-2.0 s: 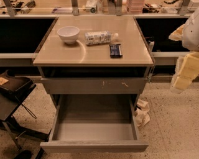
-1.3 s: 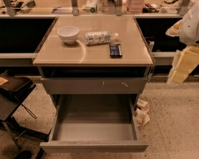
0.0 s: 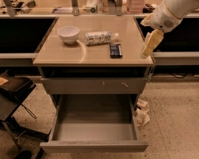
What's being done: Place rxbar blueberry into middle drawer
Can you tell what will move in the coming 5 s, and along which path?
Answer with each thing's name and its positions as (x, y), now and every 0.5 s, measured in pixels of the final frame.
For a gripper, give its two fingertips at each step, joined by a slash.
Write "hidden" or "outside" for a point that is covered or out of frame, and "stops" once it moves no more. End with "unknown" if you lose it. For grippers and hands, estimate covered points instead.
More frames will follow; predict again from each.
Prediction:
robot gripper with yellow fingers: (143, 57)/(141, 23) (138, 55)/(138, 24) (133, 51)/(136, 21) (131, 53)/(135, 25) (127, 59)/(132, 36) (125, 60)/(130, 37) (121, 58)/(126, 37) (119, 59)/(123, 39) (119, 59)/(122, 40) (118, 59)/(121, 40) (118, 58)/(120, 41)

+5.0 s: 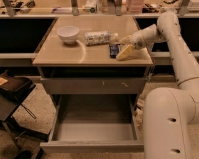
dark blue rxbar: (116, 51) (116, 51) (121, 44) (129, 33) (138, 23) (140, 11) (142, 0) (131, 27) (123, 58) (120, 63) (107, 77)
robot gripper with yellow fingers: (118, 58)/(120, 41) (117, 58)/(120, 41) (123, 49)/(125, 36) (131, 36)/(132, 28) (139, 23)/(139, 20) outside outside (131, 35)/(131, 31) (127, 56)/(127, 53) (123, 62)/(124, 58) (108, 79)/(110, 74)

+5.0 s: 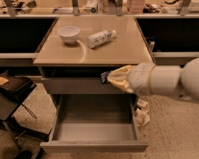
dark blue rxbar: (107, 77) (100, 101) (103, 116) (104, 112) (110, 110) (116, 112) (117, 117) (111, 121) (109, 122) stops
robot gripper with yellow fingers: (108, 79)/(110, 74) (99, 103)/(100, 99) (100, 118)/(102, 114) (103, 114)/(104, 110) (108, 112)/(110, 109) (114, 114)/(116, 111) (115, 119)/(116, 116) (110, 122)/(111, 120) (109, 123)/(110, 120) (107, 123)/(111, 119) (104, 126)/(113, 117)

